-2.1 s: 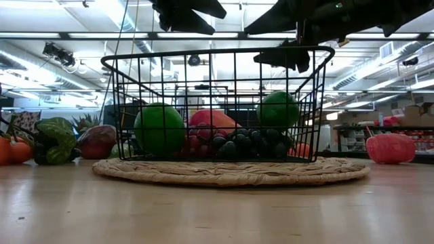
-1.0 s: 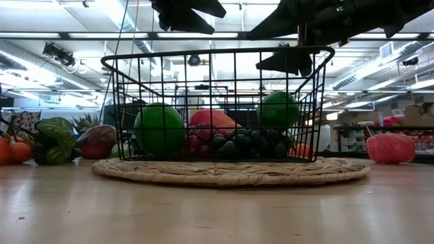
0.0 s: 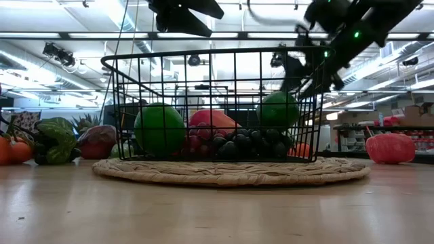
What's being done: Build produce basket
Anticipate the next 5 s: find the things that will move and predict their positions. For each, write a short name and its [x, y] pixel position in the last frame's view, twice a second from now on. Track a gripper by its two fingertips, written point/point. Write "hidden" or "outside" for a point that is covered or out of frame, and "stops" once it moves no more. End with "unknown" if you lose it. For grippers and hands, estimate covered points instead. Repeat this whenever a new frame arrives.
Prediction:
orange cluster with leaves: [297, 150] [297, 150] [315, 149] [308, 119] [286, 69] [262, 59] [242, 88] [222, 117] [214, 129] stops
green lime: [278, 111] [278, 111] [278, 111] [278, 111] [278, 111] [277, 113] [273, 117] [269, 122] stops
robot's left gripper: [212, 34]/[222, 16] [212, 33]/[222, 15] [211, 34]/[221, 16] [211, 34]/[222, 16] [212, 34]/[222, 16] [212, 34]/[222, 18] [212, 35]/[222, 18] [212, 34]/[222, 18] [212, 34]/[222, 18] [212, 34]/[221, 16] [211, 29]/[219, 8]
robot's right gripper: [278, 97]/[297, 101] [288, 144]/[306, 145] [296, 156]/[309, 154] [296, 124]/[304, 125] [267, 29]/[271, 39] [241, 28]/[245, 42] [239, 31]/[248, 55] [284, 81]/[304, 83] [334, 118]/[357, 118] [365, 131]/[390, 128] [377, 149]/[400, 137]

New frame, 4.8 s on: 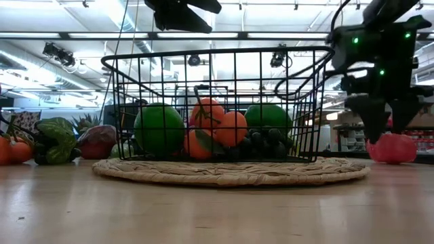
red bell pepper: [391, 148] [389, 146] [374, 135] [325, 85] [276, 48] [271, 95] [267, 114] stops
robot's left gripper: [211, 31]/[220, 11] [211, 27]/[218, 5] [210, 23]/outside [210, 23]/outside [207, 25]/[216, 6] [205, 29]/[214, 11] [160, 64]/[173, 53] [109, 74]/[127, 77] [106, 88]/[108, 92] [91, 119]/[93, 122] [102, 129]/[103, 131]
robot's right gripper: [375, 143]/[399, 136] [383, 155]/[405, 141] [379, 152]/[393, 142] [312, 85]/[327, 86] [266, 51]/[277, 63] [252, 25]/[262, 54] [249, 33]/[266, 45] [249, 36]/[265, 44] [263, 26]/[277, 39] [266, 24]/[281, 36] [267, 43]/[282, 46]

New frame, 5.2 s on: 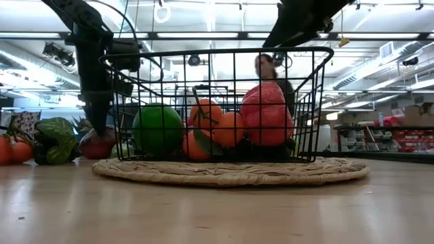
dark red apple: [98, 143] [106, 126] [113, 109] [125, 90] [154, 68] [183, 45] [181, 51] [180, 73] [185, 100] stops
robot's left gripper: [99, 132]/[102, 136] [103, 137]/[107, 140] [107, 131]/[112, 132] [121, 73]/[128, 71] [159, 25]/[164, 10] [173, 45]/[178, 34] [169, 49]/[177, 39] [167, 60]/[170, 52] [145, 55]/[144, 50] [105, 51]/[98, 41] [67, 82]/[54, 76]
robot's right gripper: [265, 49]/[281, 50] [264, 51]/[279, 53] [265, 52]/[279, 52] [271, 48]/[285, 50] [287, 47]/[303, 50] [286, 46]/[302, 51] [286, 46]/[302, 51] [285, 45]/[301, 50] stops

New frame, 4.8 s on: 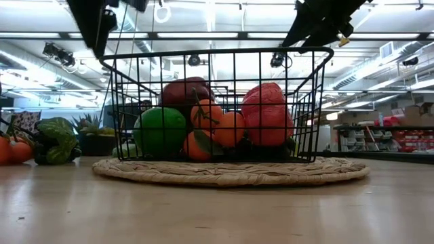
striped green gourd: [56, 140] [56, 140] [56, 140] [56, 140] [55, 142] [50, 143] [48, 144] [47, 144] [56, 146] [63, 146] [68, 146]
robot's left gripper: [98, 61]/[89, 50] [33, 103]/[23, 91] [42, 115]/[37, 108] [68, 111]/[75, 116] [51, 126]/[62, 136] [55, 141]/[70, 149] [56, 146]/[72, 153] [51, 147]/[62, 152] [69, 106]/[77, 106] [53, 130]/[58, 133] [57, 150]/[62, 153]

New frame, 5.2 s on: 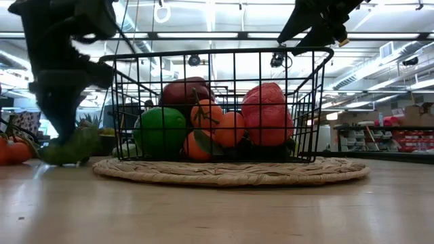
dark red apple: [186, 100] [186, 100] [186, 100] [183, 99] [177, 98] [175, 99] stops
striped green gourd: [71, 146] [85, 99] [99, 52] [120, 34] [147, 36] [152, 62] [151, 86] stops
dark grape bunch: [65, 148] [82, 113] [98, 79] [120, 66] [144, 69] [147, 75] [136, 83] stops
robot's left gripper: [68, 141]/[71, 143] [70, 127]/[70, 127] [86, 61]/[86, 61] outside [153, 35]/[154, 34] [178, 33]/[181, 23] [164, 33]/[166, 21] [100, 42]/[99, 40] [50, 86]/[53, 89] [6, 117]/[8, 124] [8, 122]/[11, 130]

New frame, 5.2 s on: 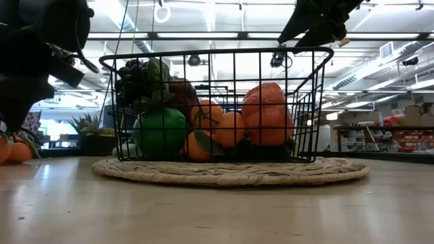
orange cluster with leaves: [8, 150] [9, 149] [29, 124] [81, 89] [162, 62] [209, 80] [227, 119] stops
pale green cucumber: [129, 152] [129, 152] [129, 152] [129, 152] [129, 152] [129, 152] [129, 152] [129, 152] [129, 152] [120, 153] [113, 153]
robot's left gripper: [10, 123]/[13, 131] [14, 127]/[15, 129] [21, 122]/[22, 122] [95, 50]/[95, 50] [172, 25]/[173, 24] [193, 50]/[197, 48] [167, 52]/[174, 54] [130, 109]/[142, 109] [131, 141]/[146, 137] [119, 155]/[136, 154] [119, 160]/[130, 160]
robot's right gripper: [280, 42]/[293, 53] [280, 42]/[292, 53] [280, 42]/[292, 53] [280, 42]/[293, 53] [279, 41]/[292, 53] [280, 43]/[293, 53] [284, 67]/[299, 72] [281, 64]/[295, 73] [278, 63]/[293, 72] [276, 59]/[290, 70] [275, 58]/[289, 69]

